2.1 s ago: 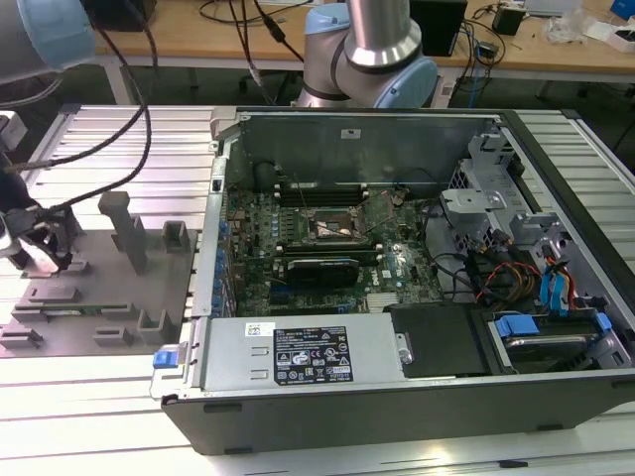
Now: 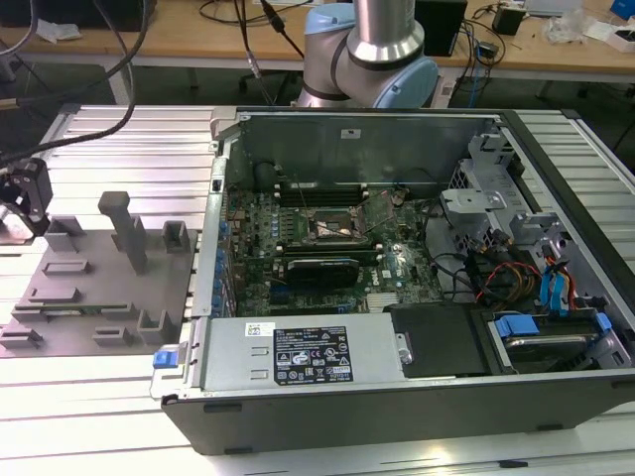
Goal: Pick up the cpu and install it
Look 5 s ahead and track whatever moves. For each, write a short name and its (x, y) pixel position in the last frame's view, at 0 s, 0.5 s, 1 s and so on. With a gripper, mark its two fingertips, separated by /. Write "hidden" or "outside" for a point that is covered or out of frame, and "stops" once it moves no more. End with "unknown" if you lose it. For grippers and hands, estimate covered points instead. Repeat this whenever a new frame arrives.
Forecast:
square silver CPU: (14, 229) (6, 221) (2, 215) (1, 210) (0, 207) hidden hidden hidden hidden hidden hidden
gripper: (41, 232)/(2, 233) (36, 225)/outside (31, 219)/outside (27, 213)/outside (24, 208)/outside (19, 202)/outside (15, 196)/outside (12, 192)/outside (11, 191)/outside (2, 177)/outside outside

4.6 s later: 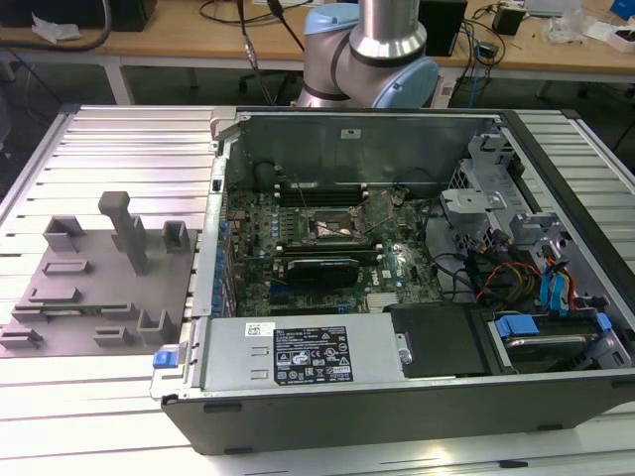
square silver CPU: hidden hidden hidden hidden hidden hidden hidden (0, 137) (6, 137) (13, 137) (23, 137)
gripper: (0, 175)/outside outside outside outside outside outside (4, 141)/outside (20, 141)/outside (34, 142)/outside (47, 142)/outside (56, 142)/(6, 142)

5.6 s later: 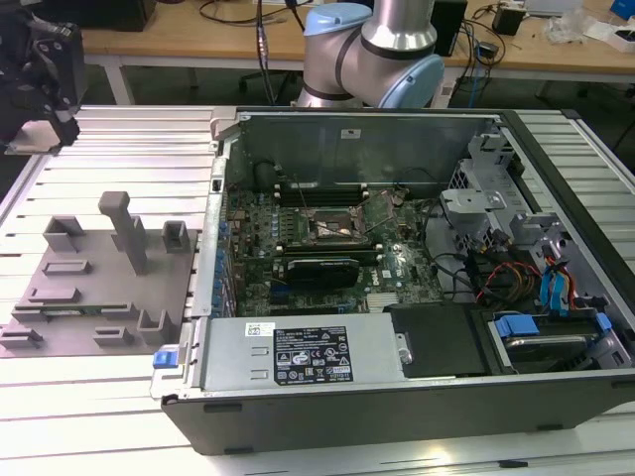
square silver CPU: (35, 138) (54, 138) (74, 138) (93, 139) (113, 139) (128, 140) (146, 140) (165, 141) (184, 141) (203, 141) (223, 141)
gripper: (70, 143)/(21, 142) (85, 143)/(36, 143) (103, 144)/(55, 143) (121, 144)/(73, 144) (140, 145)/(92, 144) (158, 145)/(110, 145) (172, 146)/(124, 145) (191, 146)/(143, 146) (209, 147)/(162, 147) (231, 148)/(184, 147) (250, 148)/(203, 148)

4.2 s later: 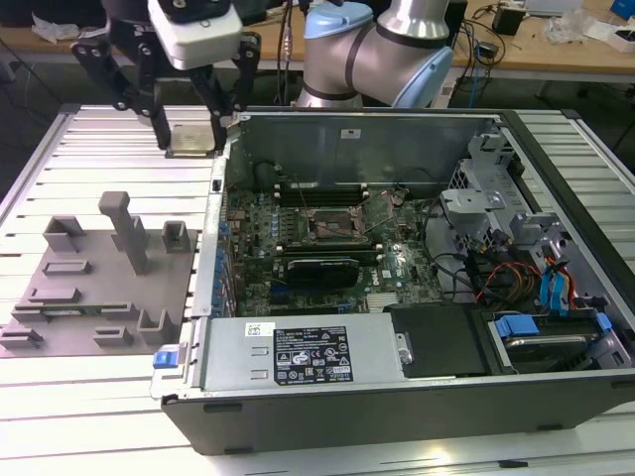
square silver CPU: (192, 141) (211, 141) (230, 142) (247, 142) (268, 144) (288, 145) (313, 147) (313, 149) (314, 155) (315, 163) (316, 168)
gripper: (216, 147)/(169, 147) (239, 148)/(192, 148) (256, 148)/(209, 148) (271, 149)/(224, 148) (288, 150)/(242, 149) (310, 151)/(264, 150) (332, 152)/(287, 151) (335, 152)/(290, 152) (335, 159)/(290, 159) (335, 167)/(291, 167) (336, 174)/(293, 174)

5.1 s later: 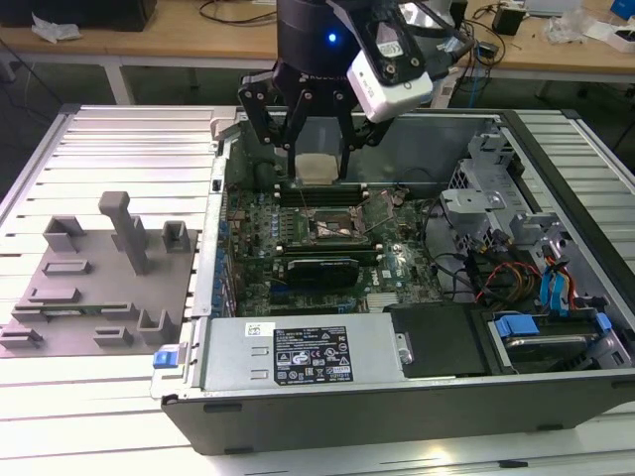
square silver CPU: (316, 170) (326, 176) (333, 181) stops
gripper: (337, 175)/(294, 175) (346, 181)/(305, 181) (352, 187)/(312, 186) (355, 189)/(316, 188) (355, 189)/(317, 188) (355, 187)/(318, 186) (354, 187)/(318, 186) stops

